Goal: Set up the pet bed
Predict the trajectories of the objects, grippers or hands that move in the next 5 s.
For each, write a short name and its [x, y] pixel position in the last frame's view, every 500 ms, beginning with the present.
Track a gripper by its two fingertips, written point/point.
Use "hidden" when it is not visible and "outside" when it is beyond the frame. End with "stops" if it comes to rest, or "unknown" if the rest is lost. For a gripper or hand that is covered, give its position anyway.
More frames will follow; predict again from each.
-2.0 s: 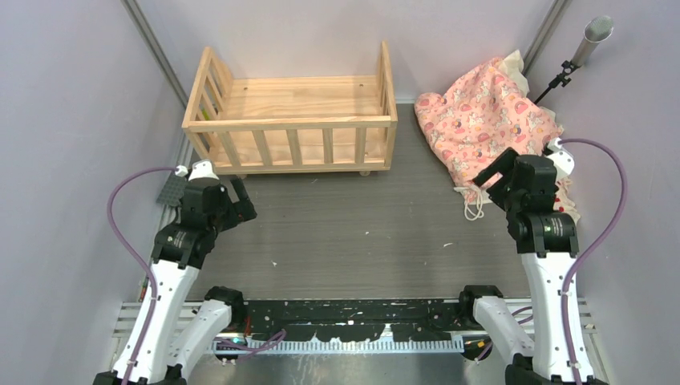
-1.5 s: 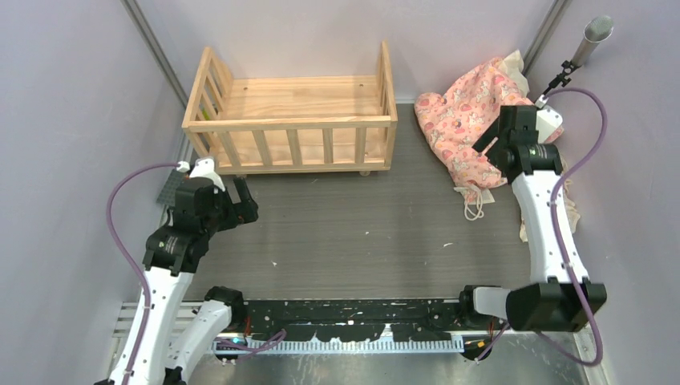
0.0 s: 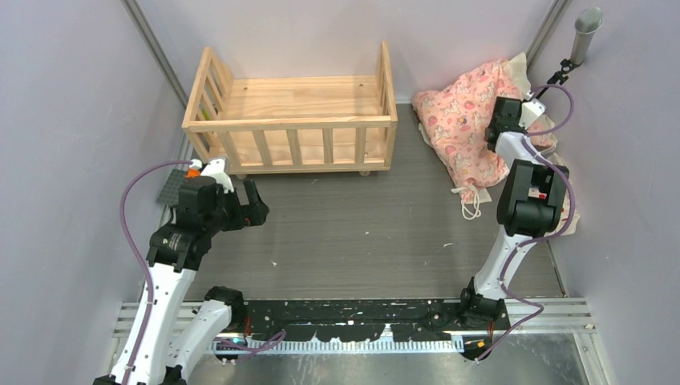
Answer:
pink patterned cushion with ties: [481, 123] [477, 118] [468, 99] [450, 57] [344, 76] [277, 86] [283, 90] [321, 104] stops
robot's left gripper: [234, 213]/[267, 208] [234, 212]/[267, 208] [233, 212]/[266, 208] [232, 212]/[265, 208] [232, 212]/[265, 209] [231, 212]/[264, 208] [231, 212]/[264, 208] [232, 212]/[265, 208] [232, 212]/[265, 208] [214, 166]/[251, 159] [201, 146]/[240, 137]
robot's right gripper: [501, 140]/[501, 141] [495, 109]/[495, 110] [473, 73]/[473, 73] [446, 10]/[446, 10] [287, 65]/[288, 65] [245, 77]/[245, 76] [322, 38]/[322, 38] [324, 64]/[344, 58] [348, 47]/[372, 41] [405, 76]/[432, 78] [384, 110]/[405, 110]

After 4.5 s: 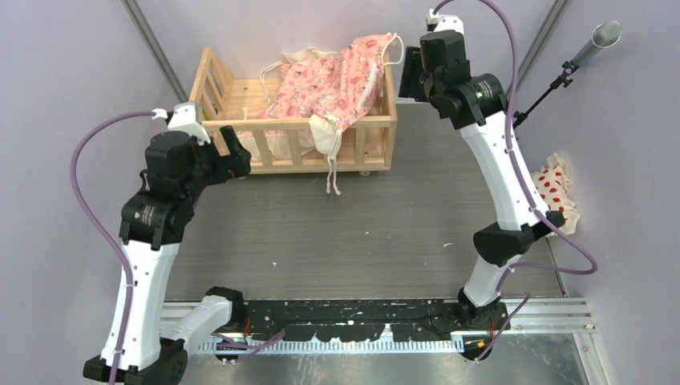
wooden slatted pet bed frame: [293, 119] [294, 120] [295, 120] [322, 139] [343, 157] [347, 160] [359, 166] stops
pink patterned cushion with ties: [321, 104] [321, 105] [322, 105] [350, 123] [371, 141] [376, 144] [389, 147] [393, 148] [395, 146] [391, 146] [353, 152]
robot's left gripper: [211, 160]/[249, 153] [199, 144]/[238, 135] [190, 132]/[230, 123] [185, 130]/[225, 122] [227, 133]/[260, 130] [242, 145]/[251, 144] [251, 164]/[260, 164] [232, 166]/[258, 166] [233, 172]/[260, 172] [226, 173]/[254, 173] [216, 173]/[245, 173]
robot's right gripper: [404, 86]/[430, 87] [385, 109]/[404, 110] [389, 108]/[396, 108] [423, 141]/[431, 141] [447, 153]/[467, 153] [451, 108]/[482, 111] [348, 129]/[378, 123] [324, 153]/[351, 145] [333, 164]/[344, 160] [309, 158]/[310, 158] [276, 177]/[277, 176]

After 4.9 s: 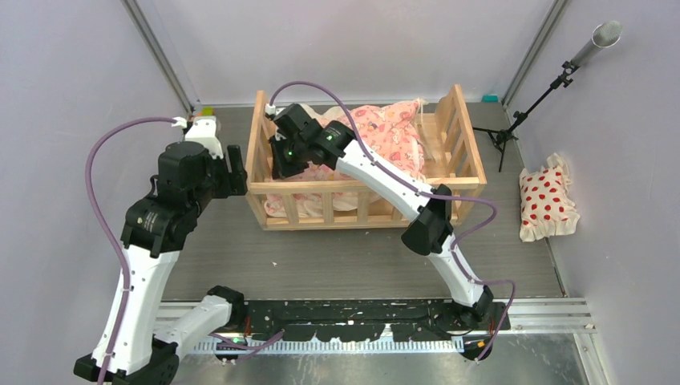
wooden slatted pet bed frame: [362, 169] [362, 169] [362, 169] [362, 169] [359, 166] [355, 157] [342, 156] [336, 155] stops
pink patterned cushion with ties: [353, 152] [352, 154] [352, 154] [352, 154] [350, 150] [353, 142] [346, 142] stops
robot's left gripper: [217, 173]/[245, 172] [217, 172]/[248, 172] [232, 169]/[264, 171] [237, 173]/[265, 174] [249, 165]/[254, 166] [251, 125]/[259, 127] [231, 105]/[253, 104] [224, 97]/[255, 92] [275, 135]/[303, 139] [274, 144]/[301, 149] [274, 147]/[301, 152]
robot's right gripper: [276, 176]/[276, 176] [291, 159]/[315, 149] [431, 106]/[466, 110] [455, 140]/[487, 146] [464, 155]/[469, 155] [452, 163]/[459, 165] [416, 177]/[433, 182] [420, 151]/[451, 156] [366, 152]/[393, 152] [342, 166]/[369, 171] [347, 175]/[377, 180]

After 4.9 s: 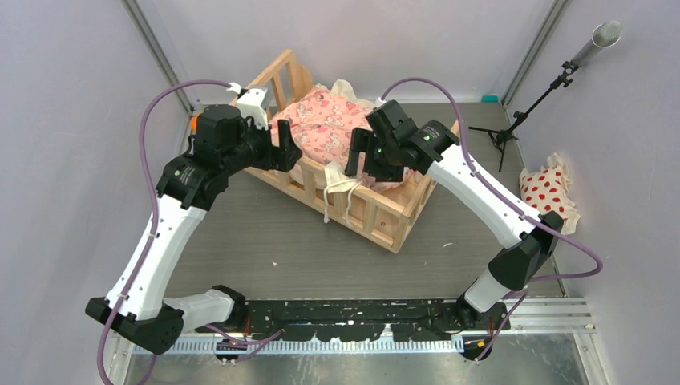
pink patterned cushion with ties: [342, 141] [342, 141] [343, 139] [344, 135] [345, 131] [351, 129] [353, 129] [353, 129] [353, 129] [353, 128] [359, 126]
robot's left gripper: [274, 146]/[301, 152] [274, 149]/[302, 155] [272, 152]/[300, 159] [273, 150]/[301, 157] [297, 151]/[320, 160] [346, 154]/[364, 167] [369, 171]/[385, 186] [371, 178]/[382, 188] [369, 176]/[380, 186] [376, 180]/[377, 180] [394, 158]/[394, 159]
robot's right gripper: [347, 174]/[376, 179] [346, 180]/[376, 188] [347, 182]/[355, 187] [366, 160]/[366, 160] [383, 147]/[383, 148] [390, 134]/[390, 134] [387, 136]/[388, 136] [387, 136]/[387, 136] [386, 138]/[387, 138] [386, 138]/[386, 138] [387, 119]/[388, 119]

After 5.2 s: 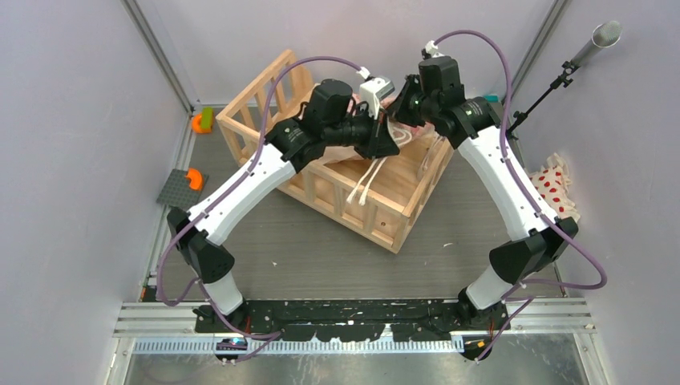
pink patterned cushion with ties: [360, 126] [363, 124] [364, 125] [365, 132] [364, 140] [362, 143] stops
robot's left gripper: [399, 150]/[400, 151] [407, 132]/[408, 133] [406, 121]/[406, 122] [396, 153]/[397, 154] [406, 165]/[407, 166] [409, 192]/[409, 192] [414, 193]/[415, 193] [410, 196]/[411, 196] [405, 204]/[406, 204] [403, 207]/[404, 208] [403, 209]/[404, 209]
robot's right gripper: [389, 113]/[390, 113] [395, 109]/[396, 109] [396, 103]/[398, 103] [389, 99]/[407, 105] [417, 109]/[440, 116] [446, 169]/[463, 175] [432, 210]/[440, 213] [422, 210]/[427, 213] [412, 213]/[415, 214] [412, 223]/[414, 224] [408, 222]/[410, 223]

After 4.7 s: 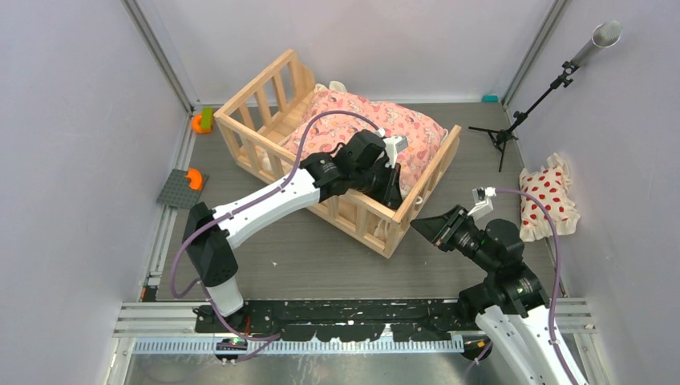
wooden slatted pet bed frame: [333, 158] [332, 157] [332, 155] [331, 154] [330, 153] [325, 149] stops
pink patterned cushion with ties: [360, 146] [360, 145] [359, 142] [357, 141] [357, 140] [352, 137] stops
robot's left gripper: [403, 209]/[404, 209] [403, 209]/[404, 209] [403, 208]/[404, 208] [404, 199]/[405, 200] [402, 199]/[403, 199] [397, 196]/[398, 196] stops
robot's right gripper: [411, 222]/[413, 223] [403, 221]/[405, 222] [400, 217]/[402, 219] [401, 214]/[403, 216] [395, 213]/[403, 216] [387, 209]/[393, 212] [386, 207]/[390, 212] [384, 206]/[386, 209] [394, 205]/[395, 205] [401, 205]/[402, 205] [402, 206]/[403, 206]

